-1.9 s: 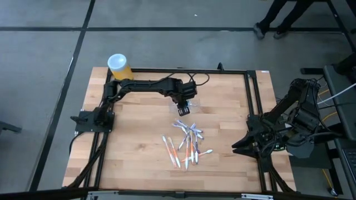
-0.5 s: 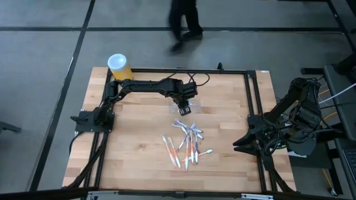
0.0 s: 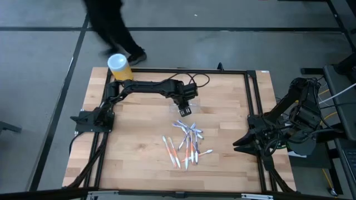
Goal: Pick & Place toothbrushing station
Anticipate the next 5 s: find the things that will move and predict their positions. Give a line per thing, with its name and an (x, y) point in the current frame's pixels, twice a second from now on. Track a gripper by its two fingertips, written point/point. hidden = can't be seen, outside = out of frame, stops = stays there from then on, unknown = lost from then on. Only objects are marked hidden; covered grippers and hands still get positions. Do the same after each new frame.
robot's left gripper: (184, 103)/(185, 106) (184, 103)/(185, 106) (184, 103)/(185, 107) (184, 101)/(186, 106) (184, 99)/(187, 103) (184, 99)/(186, 103) (183, 93)/(185, 98) (178, 77)/(180, 82) (160, 79)/(162, 83) (153, 103)/(153, 106) (150, 127)/(153, 130)
robot's right gripper: (234, 150)/(233, 145) (235, 151)/(234, 146) (235, 150)/(234, 146) (235, 150)/(234, 146) (235, 149)/(234, 145) (235, 149)/(234, 145) (235, 149)/(234, 145) (243, 129)/(242, 124) (254, 107)/(253, 102) (250, 106)/(248, 103) (229, 126)/(228, 125)

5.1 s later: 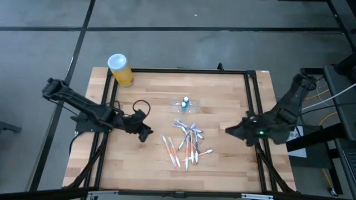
robot's left gripper: (151, 129)/(153, 132) (152, 123)/(154, 125) (149, 119)/(151, 121) (143, 127)/(142, 132) (137, 128)/(134, 133) (142, 123)/(141, 127) (150, 131)/(150, 135) (154, 137)/(154, 142) (157, 140)/(157, 146) (157, 141)/(157, 146) (154, 145)/(153, 150)
robot's right gripper: (225, 132)/(225, 130) (224, 161)/(226, 159) (198, 159)/(200, 161) (180, 148)/(181, 149) (191, 155)/(192, 151) (210, 152)/(210, 148) (210, 163)/(209, 160) (205, 157)/(204, 153) (205, 154)/(204, 151) (206, 158)/(205, 154) (203, 155)/(203, 155)

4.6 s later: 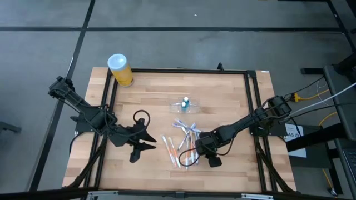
orange and white toothbrush: (197, 156) (194, 154) (191, 153) (188, 152) (183, 149) (180, 147) (176, 146) (174, 144) stops
orange and white toothbrush: (187, 153) (182, 151) (177, 148) (174, 146) stops
orange and white toothbrush: (192, 148) (189, 148) (186, 147) stops
robot's left gripper: (156, 142)/(156, 147) (154, 145)/(153, 150) (162, 141)/(160, 148) (169, 141)/(167, 147) (174, 140)/(172, 145) (173, 139)/(172, 143) (172, 139)/(171, 142) (174, 142)/(173, 144) stops
robot's right gripper: (206, 157)/(204, 154) (204, 155)/(204, 154) (204, 156)/(204, 155) (199, 148)/(199, 148) (192, 146)/(191, 145) (189, 144)/(189, 143) (188, 142)/(187, 142) (186, 139)/(186, 138) (184, 138)/(184, 137) stops

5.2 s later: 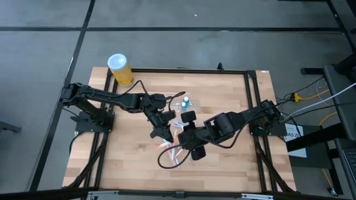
orange and white toothbrush: (172, 142) (171, 142) (173, 133) (173, 116) (173, 98) (172, 89) (170, 94) (171, 97) (171, 98) stops
robot's left gripper: (173, 142)/(173, 143) (173, 142)/(172, 142) (174, 134)/(174, 134) (182, 107)/(182, 107) (183, 87)/(183, 88) (171, 91)/(171, 91) (172, 95)/(173, 96) (172, 99)/(172, 99) (172, 99)/(172, 100) stops
robot's right gripper: (181, 136)/(181, 133) (181, 137)/(180, 132) (182, 130)/(182, 126) (198, 135)/(198, 130) (204, 137)/(206, 133) (205, 138)/(207, 133) (203, 135)/(205, 131) (203, 134)/(205, 130) stops

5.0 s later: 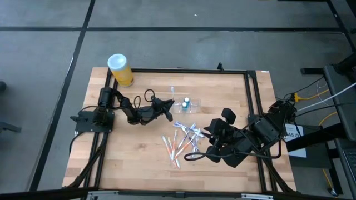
robot's left gripper: (174, 100)/(175, 101) (174, 100)/(175, 101) (175, 97)/(176, 99) (169, 126)/(169, 128) (163, 138)/(163, 139) (160, 142)/(161, 142) (167, 145)/(169, 146) (168, 145)/(168, 145) (169, 134)/(169, 134) (163, 133)/(164, 134) (160, 128)/(164, 129)
robot's right gripper: (202, 133)/(204, 128) (202, 133)/(204, 128) (202, 131)/(204, 127) (202, 130)/(204, 126) (200, 127)/(203, 123) stops

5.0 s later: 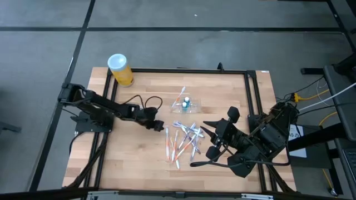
orange and white toothbrush: (167, 145) (167, 145) (167, 145) (171, 142) (173, 135) (171, 115) (170, 98) (172, 96) (177, 98) stops
robot's left gripper: (160, 128)/(164, 129) (164, 129)/(168, 130) (166, 126)/(168, 126) (167, 127)/(167, 127) (175, 119)/(175, 119) (173, 101)/(173, 101) (169, 83)/(169, 83) (170, 82)/(170, 82) (176, 90)/(176, 90) (174, 89)/(175, 89) (156, 111)/(159, 113)
robot's right gripper: (201, 126)/(203, 122) (201, 126)/(203, 122) (201, 126)/(203, 122) (201, 126)/(204, 122) (201, 127)/(203, 122) (201, 127)/(203, 122) (201, 126)/(204, 121) (201, 125)/(204, 121) (201, 125)/(204, 121) (202, 129)/(205, 125) (205, 133)/(207, 129)

